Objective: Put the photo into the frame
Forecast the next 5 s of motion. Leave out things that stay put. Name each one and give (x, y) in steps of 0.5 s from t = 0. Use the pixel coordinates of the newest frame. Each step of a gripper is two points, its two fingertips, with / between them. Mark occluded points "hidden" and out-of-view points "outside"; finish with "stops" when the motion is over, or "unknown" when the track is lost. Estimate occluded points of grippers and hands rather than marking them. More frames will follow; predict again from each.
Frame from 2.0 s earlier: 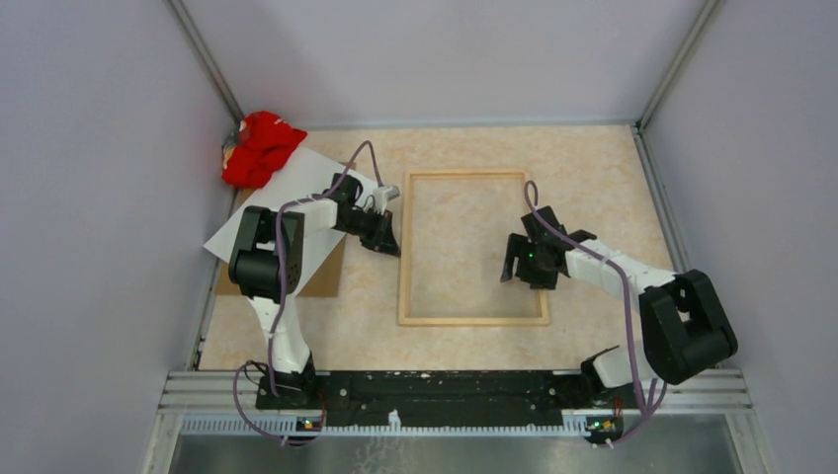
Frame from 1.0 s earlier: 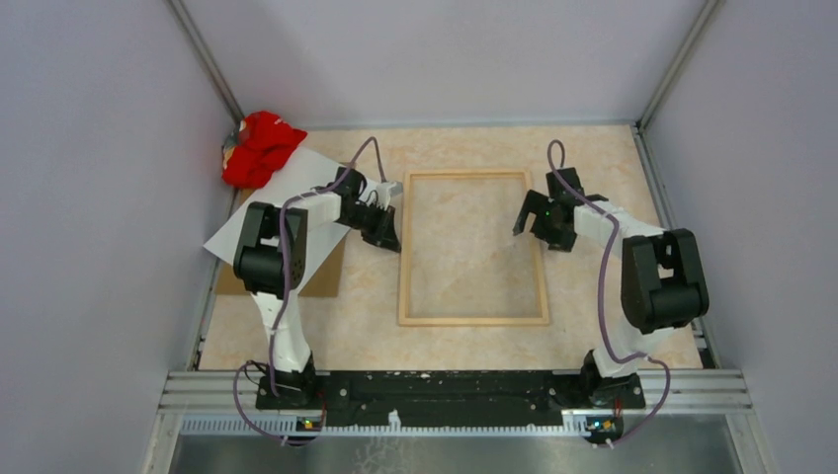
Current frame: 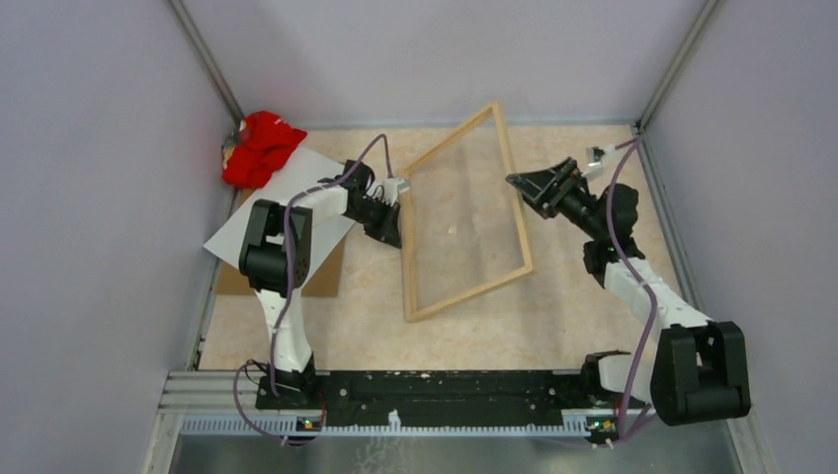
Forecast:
wooden picture frame: (461, 217) (465, 220) (459, 220) (455, 217) (453, 213) (455, 210) (457, 210) (467, 224) (469, 235) (461, 243) (457, 242)
clear pane: (461, 217) (465, 220) (459, 220) (455, 217) (453, 213) (454, 210) (455, 208) (459, 209) (456, 203) (464, 204) (457, 201)
robot's left gripper: (402, 246)/(403, 246) (413, 249)/(413, 250) (383, 205)/(393, 213) (430, 179)/(437, 213) (467, 211)/(475, 256) (440, 216)/(457, 249) (435, 211)/(436, 213) (418, 199)/(418, 199) (418, 173)/(418, 173) (408, 149)/(408, 149) (388, 159)/(388, 159)
robot's right gripper: (507, 177)/(514, 190) (477, 206)/(478, 222) (475, 192)/(477, 208) (469, 188)/(470, 206) (460, 175)/(465, 194) (459, 176)/(467, 194) (460, 178)/(468, 197) (485, 212)/(492, 232) (497, 245)/(503, 250) (505, 264)/(511, 268) (504, 248)/(535, 261)

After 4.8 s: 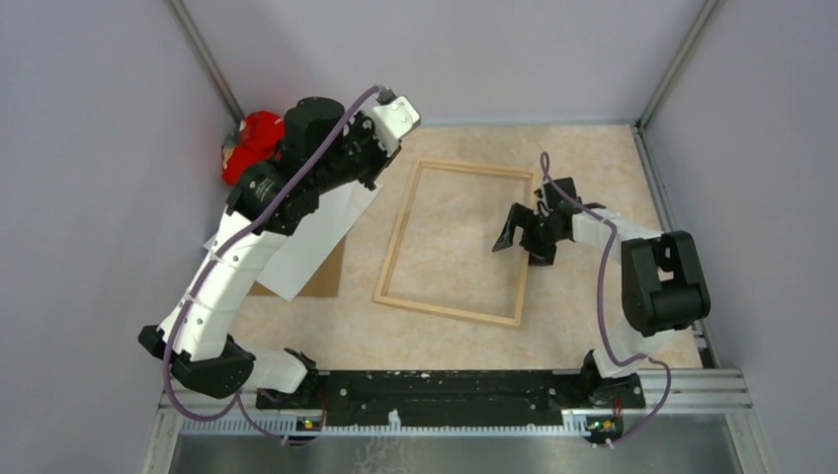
clear pane: (460, 202) (453, 199) (448, 171) (452, 205) (457, 240) stops
robot's left gripper: (395, 150)/(395, 150) (377, 159)/(377, 159) (357, 96)/(357, 96) (426, 264)/(426, 264) (441, 288)/(441, 288) (449, 280)/(449, 280) (448, 260)/(464, 286) (370, 195)/(392, 207) (376, 217)/(390, 224) (386, 223)/(392, 227) (389, 229)/(393, 231)
robot's right gripper: (496, 250)/(524, 263) (509, 228)/(541, 244) (479, 171)/(503, 192) (481, 222)/(500, 246) (476, 246)/(495, 272) (466, 245)/(483, 270) (478, 238)/(479, 239) (485, 227)/(486, 227) (491, 222)/(492, 222) (494, 222)/(494, 222) (498, 220)/(499, 221)

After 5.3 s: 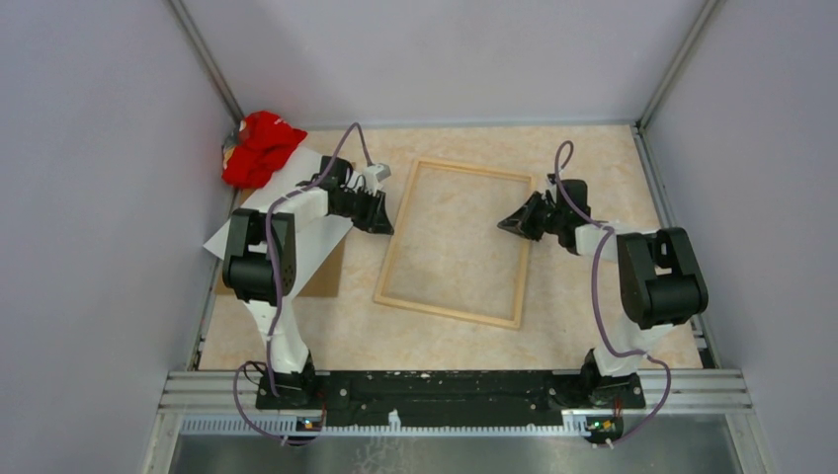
wooden picture frame: (457, 242) (457, 242) (457, 242) (457, 242) (457, 242) (459, 242) (464, 244) (466, 244) (469, 244) (472, 245) (476, 247)
clear pane: (457, 242) (457, 242) (457, 242) (457, 242) (457, 242) (459, 242) (464, 244) (466, 244) (469, 244) (472, 245) (476, 247)
robot's left gripper: (389, 229)/(393, 231) (390, 230)/(393, 232) (392, 233)/(393, 233) (392, 234)/(393, 234) (393, 234)/(393, 234) (394, 237)/(394, 237) (397, 241)/(397, 241) (397, 241)/(397, 241) (396, 243)/(396, 243) (404, 252)/(404, 252) (342, 181)/(350, 185)
robot's right gripper: (500, 224)/(500, 224) (500, 220)/(500, 220) (497, 213)/(497, 214) (495, 208)/(495, 208) (496, 213)/(496, 213) (498, 219)/(498, 219) (494, 221)/(505, 227) (503, 231)/(525, 236) (510, 222)/(544, 227) (497, 208)/(531, 213) (443, 164)/(475, 168)

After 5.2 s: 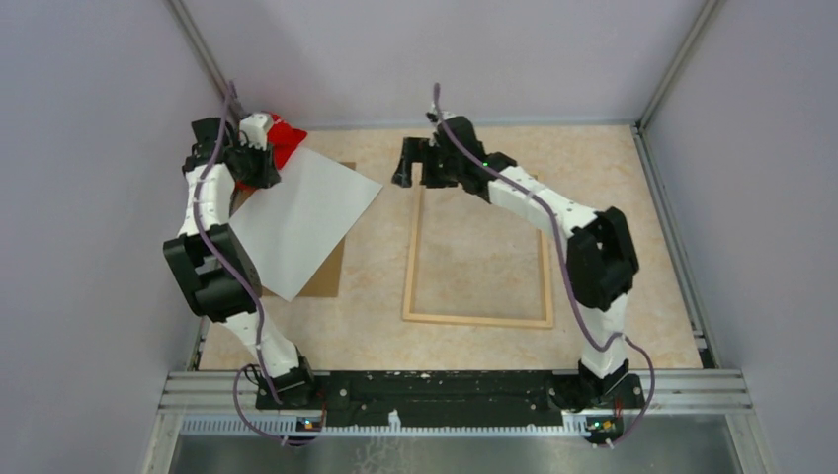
white photo sheet: (293, 220) (293, 220) (293, 220) (293, 220) (293, 220) (294, 220) (308, 222) (385, 226) (444, 238) (466, 254) (476, 243)
robot's left gripper: (274, 177)/(281, 178) (234, 206)/(236, 206) (246, 219)/(246, 219) (247, 219)/(247, 219) (248, 219)/(248, 219) (248, 218)/(248, 218) (244, 219)/(259, 223) (255, 229)/(285, 235) (287, 224)/(314, 235) stops
robot's right gripper: (393, 180)/(425, 180) (367, 215)/(400, 214) (361, 196)/(392, 201) (366, 171)/(389, 185) (357, 173)/(376, 188) (355, 188)/(363, 196) (363, 202)/(363, 202) (400, 179)/(401, 179) (498, 198)/(499, 198) (516, 199)/(516, 199) (509, 184)/(510, 183)

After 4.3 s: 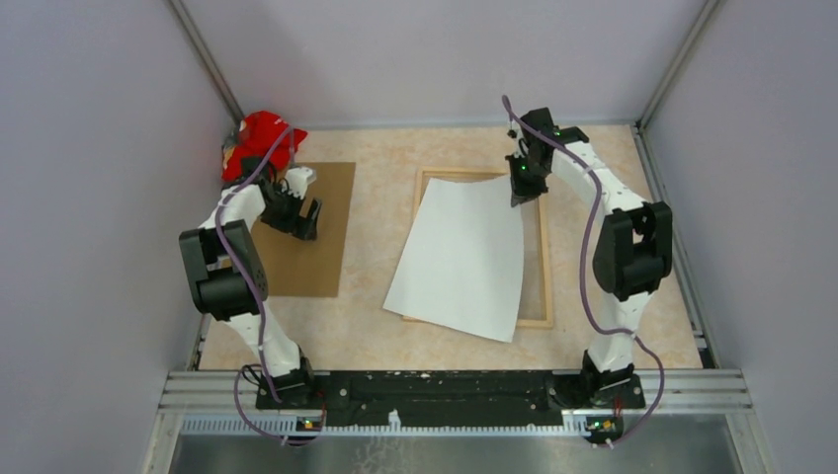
white photo sheet: (462, 258) (472, 247) stops
brown backing board: (288, 229) (288, 229) (288, 229) (288, 229) (288, 229) (288, 229) (288, 229) (288, 229) (289, 229) (292, 228) (323, 216)
robot's left gripper: (289, 226)/(316, 237) (294, 226)/(320, 237) (293, 227)/(319, 239) (293, 230)/(319, 242) (294, 230)/(319, 242) (294, 231)/(319, 242) (292, 230)/(318, 241) (221, 210)/(251, 216) (194, 227)/(219, 231) (207, 237)/(230, 240) (241, 238)/(263, 243)
robot's right gripper: (513, 205)/(514, 205) (514, 187)/(515, 187) (510, 186)/(510, 186) (503, 184)/(503, 184) (504, 182)/(505, 182) (504, 184)/(508, 183) (504, 182)/(540, 172) (442, 180)/(480, 176) (390, 220)/(423, 213) (377, 227)/(408, 224) (371, 228)/(401, 227)

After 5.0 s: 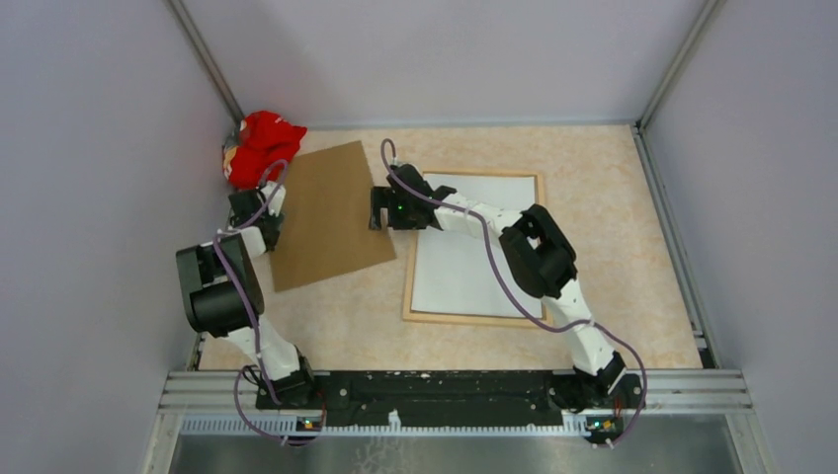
brown backing board: (325, 215) (330, 212) (332, 212) (325, 217) (323, 220) (325, 220) (323, 220) (317, 217) (313, 217) (325, 210) (353, 162)
robot's left gripper: (244, 236)/(266, 242) (244, 235)/(266, 240) (235, 217)/(257, 222) (240, 215)/(260, 223) (246, 217)/(265, 225) (238, 218)/(259, 225) (246, 212)/(266, 219) (248, 212)/(265, 219) (255, 211)/(271, 219) (273, 213)/(297, 229) (320, 177)/(337, 215)
robot's right gripper: (370, 228)/(401, 227) (373, 204)/(404, 205) (364, 195)/(393, 196) (359, 241)/(386, 242) (362, 212)/(393, 214) (366, 197)/(395, 200) (352, 203)/(378, 210) (356, 196)/(371, 213) (335, 197)/(342, 213) (361, 208)/(362, 209) (405, 133)/(405, 133)

